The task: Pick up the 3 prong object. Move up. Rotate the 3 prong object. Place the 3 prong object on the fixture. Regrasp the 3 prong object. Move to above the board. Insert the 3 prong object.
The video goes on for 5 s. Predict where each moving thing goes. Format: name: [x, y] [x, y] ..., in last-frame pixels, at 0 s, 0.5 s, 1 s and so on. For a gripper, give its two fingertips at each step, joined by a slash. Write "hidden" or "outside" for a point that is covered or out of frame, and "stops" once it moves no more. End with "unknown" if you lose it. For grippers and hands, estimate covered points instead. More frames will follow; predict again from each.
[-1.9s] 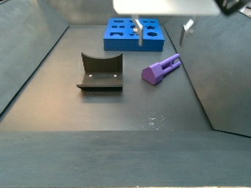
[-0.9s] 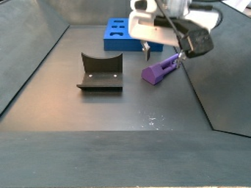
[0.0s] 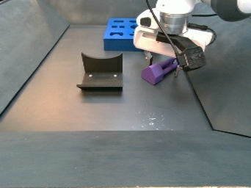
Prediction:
purple three-prong object: [160, 70] [161, 70] [162, 70] [163, 64] [162, 55] [158, 56] [157, 60] [156, 59] [158, 58] [160, 56] [161, 56]
gripper: [151, 67]/[174, 74] [157, 68]/[167, 71] [158, 68]/[168, 71] [158, 65]/[169, 68] [159, 54]/[171, 57] [154, 57]/[167, 61] [155, 59]/[168, 65] [157, 59]/[166, 66] [159, 58]/[164, 66] [161, 58]/[161, 66] [164, 59]/[159, 66]

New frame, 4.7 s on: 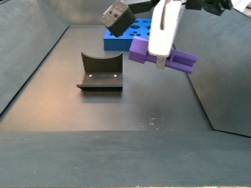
purple three-prong object: [160, 56] [161, 57] [162, 58] [163, 59] [164, 59] [160, 77] [157, 83] stops
gripper: [162, 58]/[160, 66] [165, 59]/[158, 65] [167, 60]/[156, 64] [168, 61]/[154, 63] [169, 64]/[155, 64] [165, 79]/[152, 79] [170, 88]/[143, 89] [173, 75]/[144, 76] [178, 58]/[146, 58] [176, 56]/[148, 63] [172, 54]/[152, 66]

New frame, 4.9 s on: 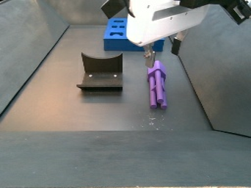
gripper: [173, 54]/[151, 65] [168, 52]/[156, 68] [162, 51]/[163, 69] [157, 51]/[169, 69] [152, 52]/[174, 68] [148, 54]/[178, 65] [146, 57]/[179, 62] [146, 59]/[179, 60] [146, 70]/[177, 70] [144, 84]/[173, 84] [150, 87]/[163, 88]

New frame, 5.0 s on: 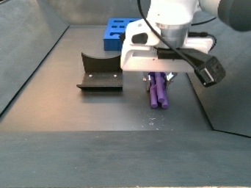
purple three-prong object: [158, 83] [161, 71] [163, 54] [169, 30] [159, 11] [141, 4] [125, 2] [113, 9] [100, 13] [101, 18] [102, 40]
gripper: [150, 87]/[163, 88] [152, 75]/[166, 76] [154, 61]/[168, 62] [157, 40]/[173, 41] [148, 22]/[164, 23] [131, 13]/[146, 15] [117, 11]/[132, 13] [105, 18]/[120, 20] [93, 18]/[108, 19] [93, 17]/[108, 17] [95, 41]/[109, 41]

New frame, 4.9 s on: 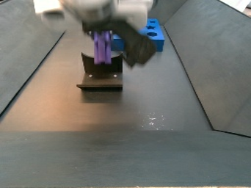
purple three-prong object: [102, 36] [102, 58] stops
gripper: [95, 37]/[109, 36] [95, 61]/[108, 60] [95, 63]/[107, 62] [85, 53]/[113, 53] [80, 31]/[112, 31] [78, 1]/outside outside outside outside outside outside

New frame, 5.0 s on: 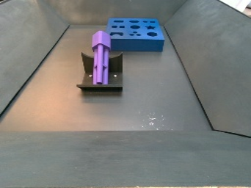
purple three-prong object: [101, 57] [101, 57] [101, 57] [101, 56] [102, 56] [101, 46] [99, 25] [96, 5] hidden hidden hidden
gripper: outside outside [85, 14]/[117, 11] [88, 37]/[117, 35] [90, 53]/[117, 51] [96, 43]/[109, 42] [93, 22]/[107, 21] outside outside outside outside

